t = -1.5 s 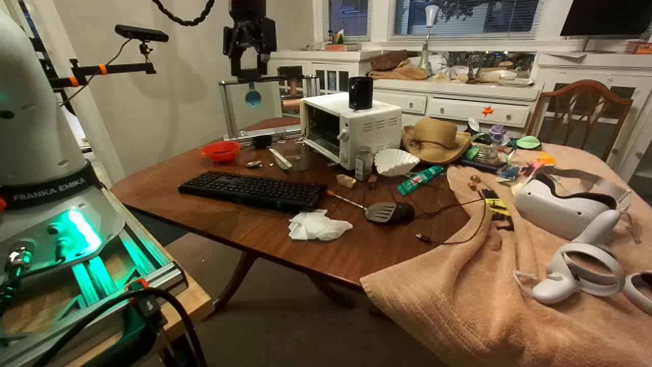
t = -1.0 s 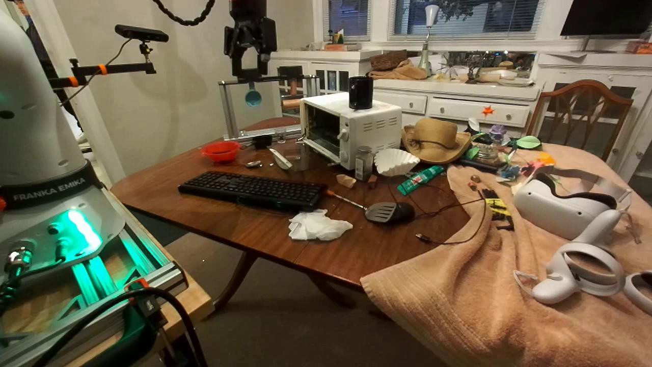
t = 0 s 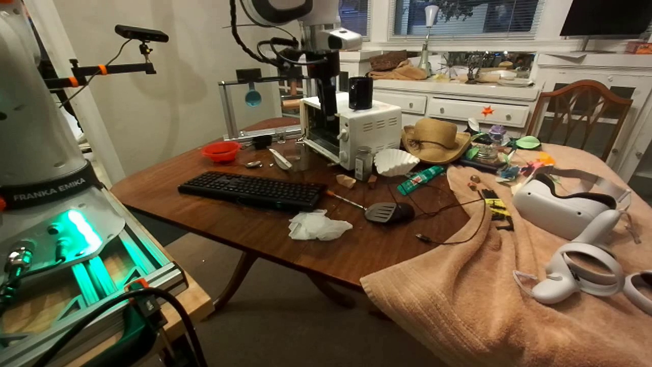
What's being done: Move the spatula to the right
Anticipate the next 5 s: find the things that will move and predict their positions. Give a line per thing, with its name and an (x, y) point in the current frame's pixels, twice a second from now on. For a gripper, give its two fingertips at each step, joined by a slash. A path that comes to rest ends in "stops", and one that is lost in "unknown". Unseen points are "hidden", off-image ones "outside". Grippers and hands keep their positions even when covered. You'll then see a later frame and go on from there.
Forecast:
gripper: (331, 129)/(326, 118) (343, 153)/(347, 139) (344, 151)/(348, 137) (336, 183)/(345, 167) (338, 199)/(350, 181) (344, 205)/(352, 192) (346, 203)/(351, 195) (346, 202)/(350, 196) (348, 201)/(349, 199) (350, 198)/(351, 197) (360, 190)/(361, 188)

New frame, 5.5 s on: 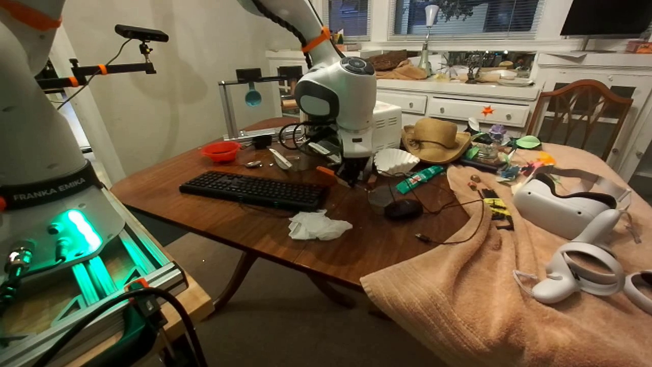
slotted spatula with orange handle: (358, 187) (344, 184) (346, 176) (339, 182) (338, 186) (338, 190) (334, 193) (328, 190) (323, 185) (319, 183) (317, 182)
black wired mouse: (403, 209) (399, 208) (399, 208) (398, 208) (397, 208) (397, 208) (396, 208) (392, 208) (389, 208) stops
gripper: (351, 186)/(352, 184) (338, 186)/(339, 185) (343, 179)/(343, 177) (331, 187)/(331, 185) (334, 188)/(334, 187) (333, 193)/(333, 191) (329, 197)/(329, 195) (323, 193)/(323, 192) (318, 186)/(319, 185) stops

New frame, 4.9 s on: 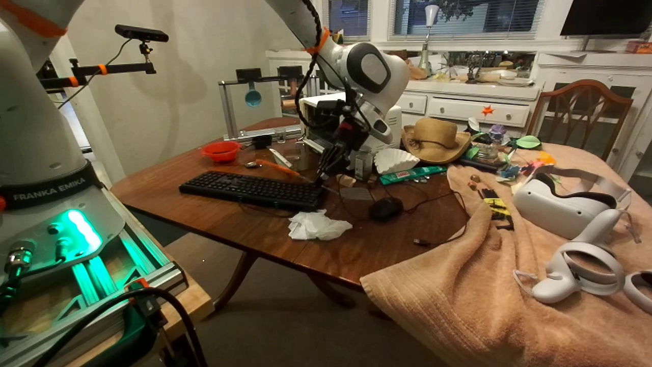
slotted spatula with orange handle: (317, 182) (319, 182) (318, 172) (310, 155) (325, 152) (355, 164) (386, 191) (406, 225) (410, 252) (409, 261) (409, 261)
gripper: (316, 186)/(316, 185) (320, 186)/(318, 185) (320, 178)/(317, 177) (309, 160)/(307, 159) (327, 152)/(325, 150) (355, 168)/(354, 167) (380, 193)/(379, 192) (397, 228)/(398, 226) (400, 253)/(402, 251) (397, 257)/(405, 250) (399, 221)/(409, 207)

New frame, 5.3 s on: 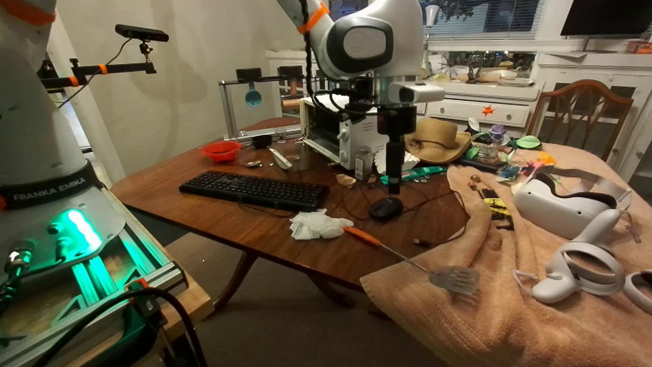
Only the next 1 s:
gripper: (395, 193)/(396, 181) (385, 150)/(372, 145) (380, 132)/(360, 131)

